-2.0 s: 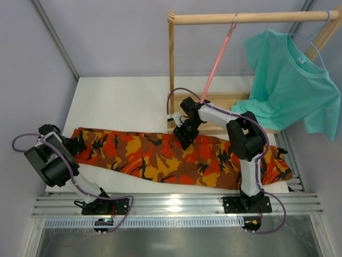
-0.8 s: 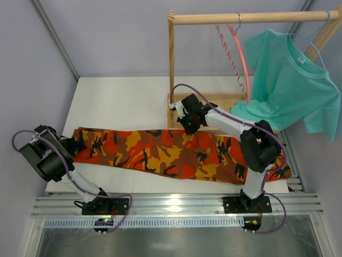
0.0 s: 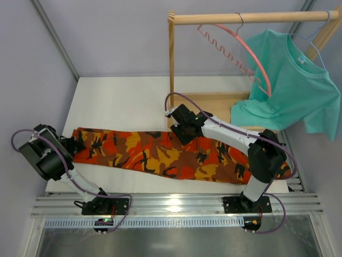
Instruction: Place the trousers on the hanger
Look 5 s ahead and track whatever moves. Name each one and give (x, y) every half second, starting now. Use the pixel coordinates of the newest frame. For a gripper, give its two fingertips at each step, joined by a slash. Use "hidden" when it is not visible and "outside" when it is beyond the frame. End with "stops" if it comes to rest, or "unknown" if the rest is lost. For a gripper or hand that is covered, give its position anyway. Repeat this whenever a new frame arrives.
pink plastic hanger: (239, 57) (231, 60) (231, 62) (230, 61) (228, 60) (225, 59) (228, 62) (231, 62) (233, 62) (236, 60) (235, 58)
robot's left gripper: (85, 149)/(85, 149) (82, 151)/(82, 147) (89, 132)/(91, 126) (88, 137)/(90, 132) (84, 134)/(87, 129) (115, 123)/(119, 118) (136, 144)/(141, 140) (141, 144)/(146, 139) (140, 145)/(144, 139) (129, 141)/(133, 135) (129, 141)/(133, 135)
robot's right gripper: (183, 142)/(188, 139) (171, 159)/(176, 156) (167, 166)/(172, 163) (170, 173)/(174, 169) (170, 175)/(175, 172) (180, 165)/(186, 164) (210, 160)/(217, 164) (243, 154)/(248, 159) (255, 157)/(258, 162) (267, 158)/(270, 163) (275, 150)/(278, 156)

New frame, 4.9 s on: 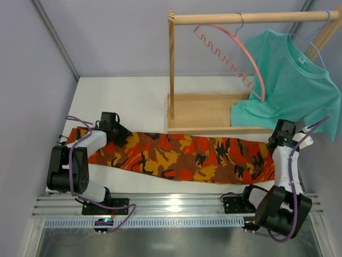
orange camouflage trousers: (185, 157) (185, 157) (187, 157) (188, 157) (188, 157) (188, 157) (188, 157) (189, 157) (195, 157) (202, 158) (202, 158)
robot's left gripper: (128, 141)/(132, 135) (129, 141)/(135, 134) (104, 138)/(107, 128) (80, 151)/(82, 139) (75, 161)/(75, 147) (68, 164)/(69, 149) (70, 161)/(72, 152) (72, 150)/(72, 150) (108, 134)/(108, 134) (137, 162)/(137, 162) (136, 167)/(142, 164)
robot's right gripper: (274, 151)/(277, 157) (276, 166)/(278, 172) (278, 171)/(280, 177) (275, 149)/(277, 157) (263, 138)/(268, 147) (261, 137)/(266, 146) (261, 137)/(267, 146) (258, 135)/(264, 143) (237, 140)/(244, 145) (208, 159)/(217, 163) (172, 159)/(183, 164)

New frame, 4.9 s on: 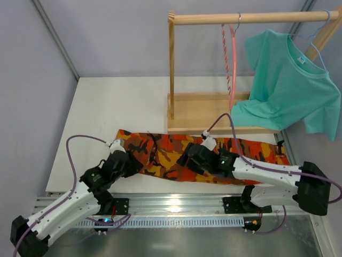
robot's left gripper: (136, 167)/(142, 164) (133, 167)/(142, 163) (136, 165)/(144, 163) (141, 166)/(148, 164) (142, 169)/(147, 169) (143, 170)/(143, 170) (142, 172)/(142, 172) (142, 175)/(142, 175) (143, 174)/(143, 174) (143, 156)/(151, 155) (142, 163)/(150, 162)
robot's right gripper: (178, 161)/(189, 167) (150, 153)/(160, 157) (150, 155)/(160, 158) (154, 155)/(163, 158) (154, 155)/(163, 158) (153, 155)/(163, 158) (150, 156)/(160, 159) (146, 156)/(155, 158) (149, 159)/(152, 159) (160, 154)/(160, 154) (173, 159)/(176, 159)

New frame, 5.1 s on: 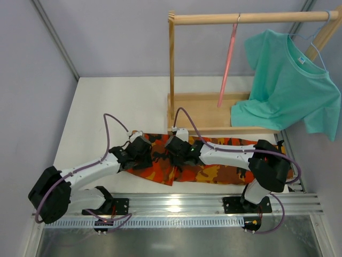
orange camouflage trousers: (207, 158) (207, 158) (207, 158) (210, 158) (215, 159) (214, 159) (207, 160) (201, 160) (196, 160) (184, 158) (182, 158)
robot's left gripper: (144, 165)/(152, 163) (145, 167)/(153, 165) (145, 165)/(153, 163) (139, 140)/(150, 136) (139, 152)/(151, 149) (141, 158)/(151, 156) (135, 151)/(135, 151) (130, 151)/(130, 150) (129, 150)/(129, 150) (105, 148)/(116, 142) (111, 132)/(123, 126)
robot's right gripper: (172, 161)/(181, 160) (171, 165)/(181, 165) (173, 165)/(173, 165) (194, 160)/(194, 160) (214, 165)/(216, 165) (208, 163)/(221, 167) (199, 162)/(212, 166) (191, 163)/(203, 166) (188, 166)/(199, 169) (168, 159)/(168, 159) (178, 154)/(178, 154)

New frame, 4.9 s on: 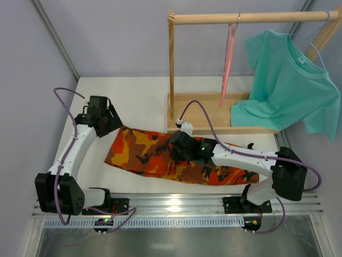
orange camouflage trousers: (181, 157) (185, 158) (190, 157) (190, 158) (185, 157) (173, 156) (168, 155) (171, 156) stops
pink plastic hanger: (228, 62) (231, 62) (233, 60) (233, 60) (233, 61) (236, 63) (239, 63) (240, 61) (239, 58) (238, 59) (236, 61)
robot's left gripper: (109, 132)/(121, 126) (115, 134)/(126, 128) (119, 141)/(130, 135) (128, 148)/(139, 142) (137, 148)/(138, 148) (112, 143)/(115, 142) (102, 133)/(114, 128) (102, 134)/(114, 129) (115, 137)/(127, 133) (121, 149)/(133, 143) (122, 136)/(133, 130)
robot's right gripper: (172, 155)/(172, 155) (201, 156)/(201, 156) (222, 154)/(222, 154) (231, 160)/(231, 160) (224, 158)/(224, 158) (200, 157)/(200, 157) (202, 147)/(202, 147) (220, 156)/(224, 157) (219, 153)/(229, 156) (216, 160)/(222, 162) (187, 165)/(193, 164)

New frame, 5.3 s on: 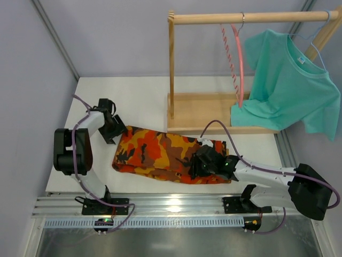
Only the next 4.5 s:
pink plastic hanger: (235, 62) (232, 62) (229, 60) (228, 59) (229, 61) (230, 62) (233, 63) (236, 63) (244, 65) (255, 65)
robot's left gripper: (116, 143)/(127, 136) (118, 142)/(119, 141) (117, 158)/(117, 158) (105, 141)/(116, 131) (123, 131)/(139, 124) (129, 135)/(144, 129) (130, 134)/(145, 130) (131, 134)/(145, 130) (132, 134)/(146, 129) (133, 132)/(147, 128)
robot's right gripper: (189, 173)/(195, 172) (181, 145)/(190, 144) (205, 91)/(221, 90) (235, 76)/(256, 80) (220, 72)/(242, 77) (223, 78)/(239, 80) (227, 79)/(238, 81) (234, 82)/(236, 82) (242, 71)/(244, 71) (256, 71)/(258, 71)

